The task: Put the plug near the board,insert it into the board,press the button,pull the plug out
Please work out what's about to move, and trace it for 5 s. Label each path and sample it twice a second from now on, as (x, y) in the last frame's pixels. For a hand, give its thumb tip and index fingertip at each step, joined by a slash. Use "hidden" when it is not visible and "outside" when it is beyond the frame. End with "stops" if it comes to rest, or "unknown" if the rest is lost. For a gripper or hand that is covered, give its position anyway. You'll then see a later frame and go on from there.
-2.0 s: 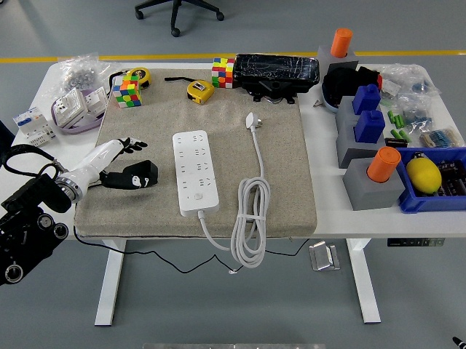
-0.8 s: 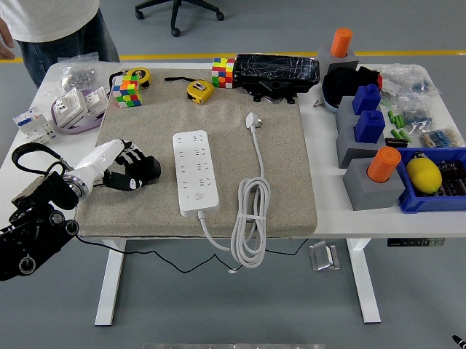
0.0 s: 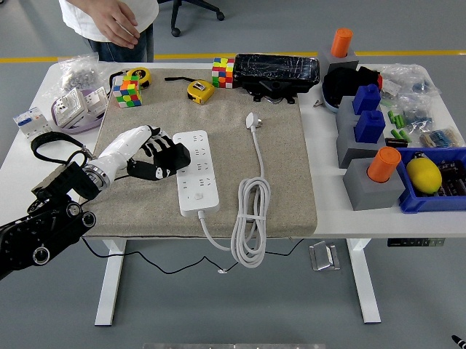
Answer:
black power adapter plug: (172, 159) (168, 163) (168, 164) (168, 165) (167, 168) (167, 169) (167, 169) (170, 165) stops
left robot hand: (172, 172)/(173, 146) (168, 175)/(169, 150) (169, 177)/(170, 151) (169, 177)/(170, 152) (169, 174)/(168, 142) (175, 171)/(165, 130) (182, 186)/(172, 157) (193, 183)/(181, 155) (209, 182)/(199, 155) (216, 182)/(208, 157) (205, 209)/(207, 180)
human hand on the left: (136, 24)/(139, 36) (196, 112)/(189, 132) (194, 114)/(191, 138) stops

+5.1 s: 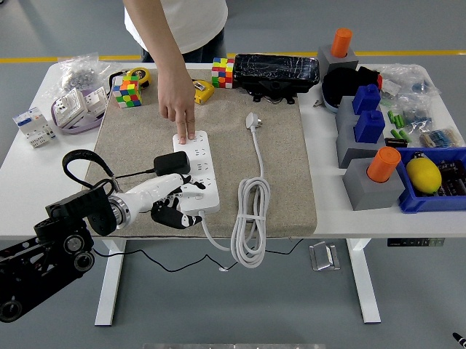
left robot hand: (201, 218)/(205, 188) (191, 226)/(203, 193) (194, 220)/(204, 188) (211, 180)/(211, 152) (205, 159)/(197, 144) (203, 181)/(200, 163) (197, 217)/(203, 189) (190, 226)/(200, 191) (191, 228)/(201, 195) (190, 167)/(188, 141) (187, 165)/(181, 132)

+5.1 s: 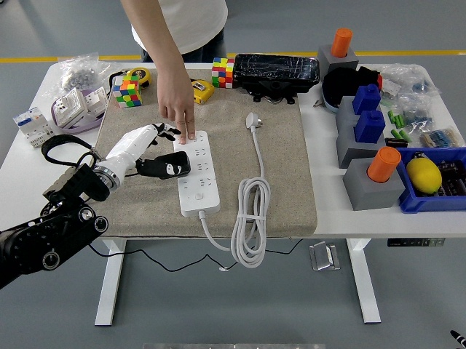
black power adapter plug: (172, 165) (172, 164) (170, 157) (156, 152) (139, 162) (134, 164) stops
left robot hand: (186, 168)/(181, 133) (184, 174)/(179, 145) (178, 168)/(174, 143) (163, 162)/(160, 137) (149, 167)/(145, 137) (155, 163)/(143, 127) (137, 124)/(114, 94) (100, 97)/(80, 80) (60, 76)/(46, 72) (60, 68)/(47, 63) (65, 73)/(54, 68)
right robot hand: (451, 331)/(465, 348) (451, 330)/(465, 348) (451, 331)/(465, 348) (451, 331)/(465, 348) (451, 330)/(465, 348) (451, 328)/(465, 348) (452, 330)/(465, 348) (454, 327)/(464, 344) (456, 322)/(462, 340) stops
human hand on the right: outside outside outside outside (194, 31)/(201, 38) (48, 39)/(54, 42) outside outside outside outside outside

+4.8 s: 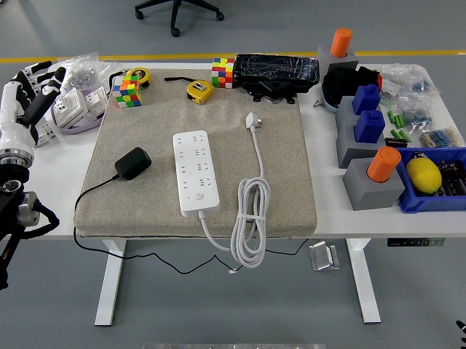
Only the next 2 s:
left robot hand: (63, 68)/(51, 63) (69, 80)/(58, 74) (70, 97)/(59, 92) (73, 115)/(62, 113) (73, 123)/(62, 121)
right robot hand: (457, 321)/(462, 339) (454, 324)/(459, 342) (454, 336)/(465, 348) outside outside

